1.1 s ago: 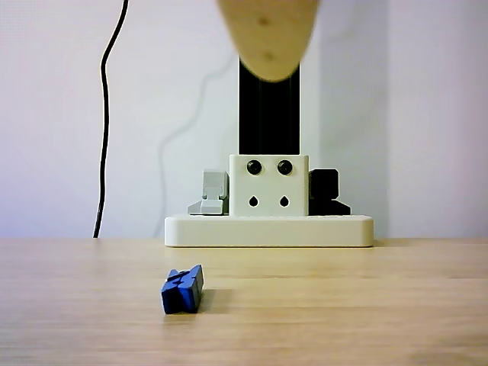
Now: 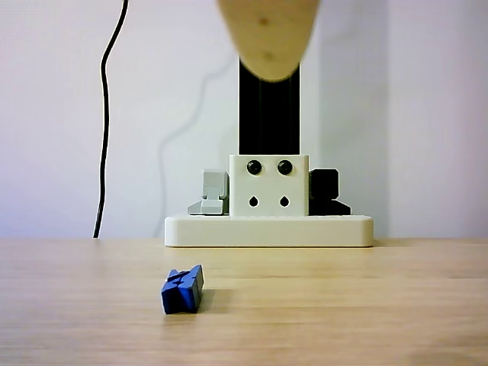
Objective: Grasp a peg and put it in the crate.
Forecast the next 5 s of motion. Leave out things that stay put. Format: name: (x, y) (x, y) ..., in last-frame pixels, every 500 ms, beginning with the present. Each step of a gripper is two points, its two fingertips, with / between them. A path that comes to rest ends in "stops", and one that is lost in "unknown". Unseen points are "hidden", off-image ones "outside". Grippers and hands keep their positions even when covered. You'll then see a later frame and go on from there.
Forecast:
blue clothes peg: (182, 290) (182, 290) (182, 290) (200, 290) (286, 288) (282, 288) (267, 288) (273, 287) (280, 286) (282, 179) (279, 21)
white robot gripper: (271, 76)/(273, 80) (274, 110)/(276, 116) (284, 213)/(292, 224) (289, 105)/(314, 117) (281, 133)/(304, 136) (197, 239)/(306, 233) (201, 280)/(304, 274) (225, 283)/(304, 282) (249, 287)/(304, 289) (264, 181)/(301, 187) (265, 18)/(297, 28)

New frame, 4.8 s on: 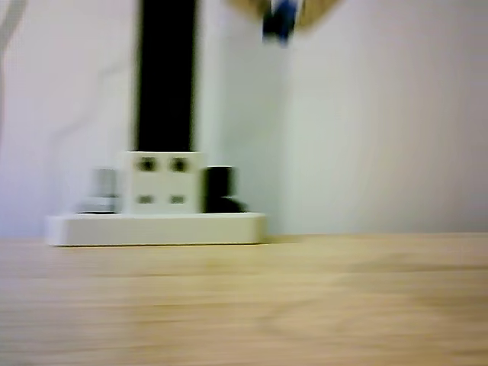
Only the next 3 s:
blue clothes peg: (279, 21) hidden (277, 68) (277, 85) (272, 145) (266, 210) hidden
white robot gripper: (265, 18)/(297, 28) outside (263, 56)/(297, 67) (262, 73)/(297, 83) (253, 87)/(298, 101) (278, 91)/(298, 101) outside

